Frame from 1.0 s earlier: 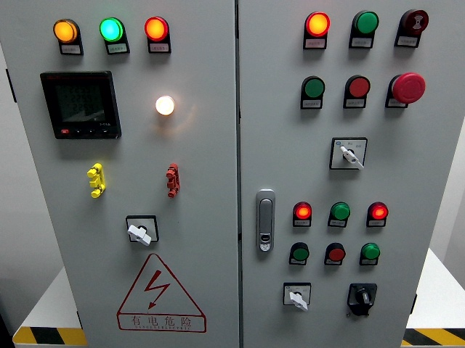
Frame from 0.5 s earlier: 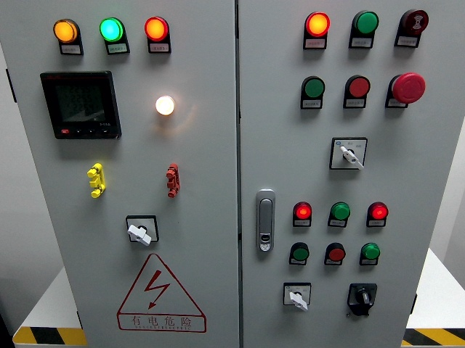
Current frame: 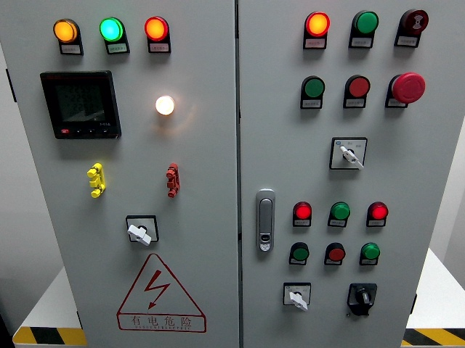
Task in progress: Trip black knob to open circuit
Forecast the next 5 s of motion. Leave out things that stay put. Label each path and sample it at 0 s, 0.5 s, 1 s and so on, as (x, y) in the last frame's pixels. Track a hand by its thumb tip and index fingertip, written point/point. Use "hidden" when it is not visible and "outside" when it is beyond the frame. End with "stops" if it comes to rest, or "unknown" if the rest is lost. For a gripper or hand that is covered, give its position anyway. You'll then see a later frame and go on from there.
right robot hand: outside outside outside outside outside outside outside (398, 347)/(399, 333) (387, 347)/(388, 321) (378, 345)/(379, 314) (370, 340)/(373, 308)

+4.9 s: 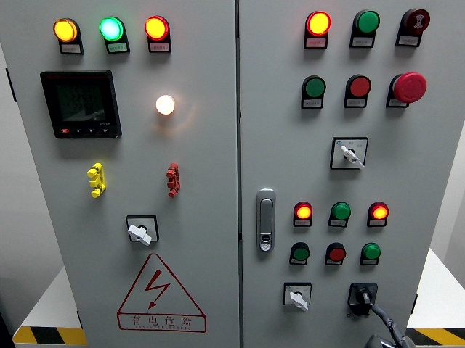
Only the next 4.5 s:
right robot hand: (371, 340)/(374, 308) (367, 341)/(371, 310) (364, 340)/(369, 308) (359, 342)/(365, 311) (354, 344)/(358, 312) (359, 343)/(363, 312) (366, 342)/(369, 312) (376, 345)/(378, 315) (384, 347)/(385, 327) (386, 347)/(387, 339)

